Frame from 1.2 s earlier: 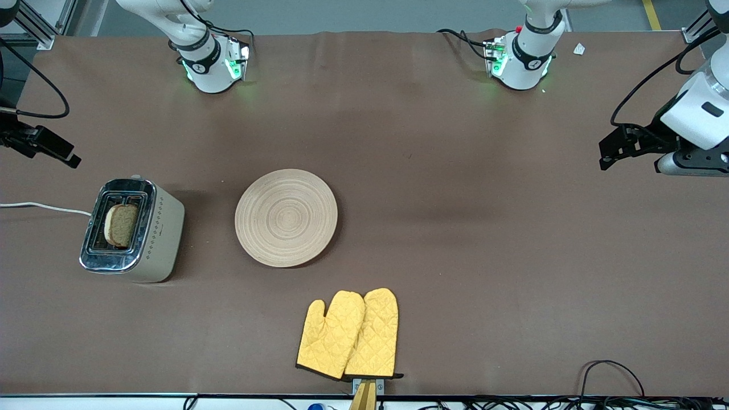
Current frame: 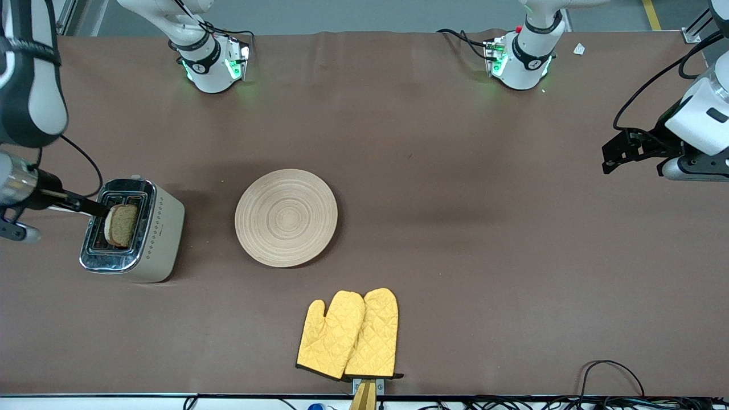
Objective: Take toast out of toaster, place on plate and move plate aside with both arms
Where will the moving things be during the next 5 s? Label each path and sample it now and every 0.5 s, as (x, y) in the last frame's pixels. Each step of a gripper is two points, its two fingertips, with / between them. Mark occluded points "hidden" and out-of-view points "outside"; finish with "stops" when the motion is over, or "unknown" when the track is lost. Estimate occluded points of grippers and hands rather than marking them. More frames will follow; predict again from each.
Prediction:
slice of toast: (122, 227) (118, 226) (113, 226) (134, 225) (204, 223) (289, 217) (277, 212) (269, 214) stops
robot's left gripper: (606, 170)/(656, 172) (607, 170)/(657, 172) (607, 170)/(657, 172) (606, 170)/(657, 172) (606, 170)/(657, 172) (605, 171)/(655, 173) (584, 179)/(630, 182) (489, 207)/(520, 210) (383, 223)/(407, 222) (327, 215)/(349, 217) (319, 215)/(330, 217)
robot's right gripper: (71, 202)/(105, 213) (96, 216)/(124, 225) (112, 222)/(116, 223) (84, 213)/(88, 214) (196, 214)/(199, 214) (280, 208)/(282, 209) (260, 204)/(262, 204) (235, 205)/(252, 209) (145, 210)/(178, 210) (24, 172)/(73, 176) (7, 159)/(52, 166)

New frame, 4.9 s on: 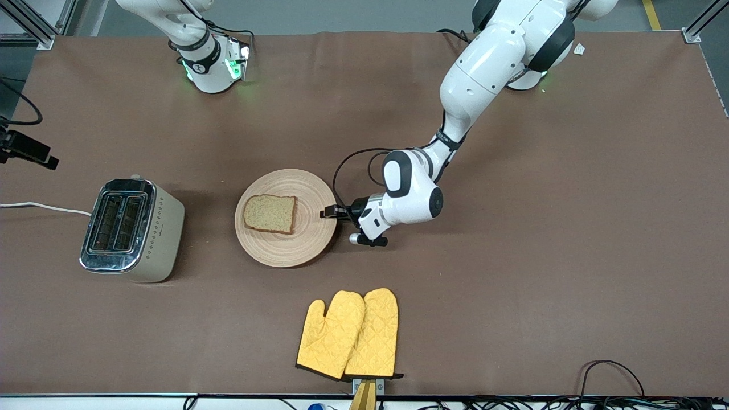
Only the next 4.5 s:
slice of toast: (269, 214) (266, 218) (322, 237) (437, 247) (498, 245) stops
round wooden plate: (286, 218) (282, 221) (341, 242) (459, 251) (520, 248) stops
robot's left gripper: (318, 214)/(331, 216) (319, 218)/(321, 218) (381, 244)/(383, 245) (507, 256)/(508, 256) (563, 251)/(564, 252) (562, 247)/(563, 250) (591, 253)/(609, 269) (553, 239)/(594, 256) (588, 190)/(640, 196) (579, 163)/(628, 164)
robot's right gripper: (8, 158)/(54, 164) (25, 170)/(67, 176) (28, 166)/(71, 171) stops

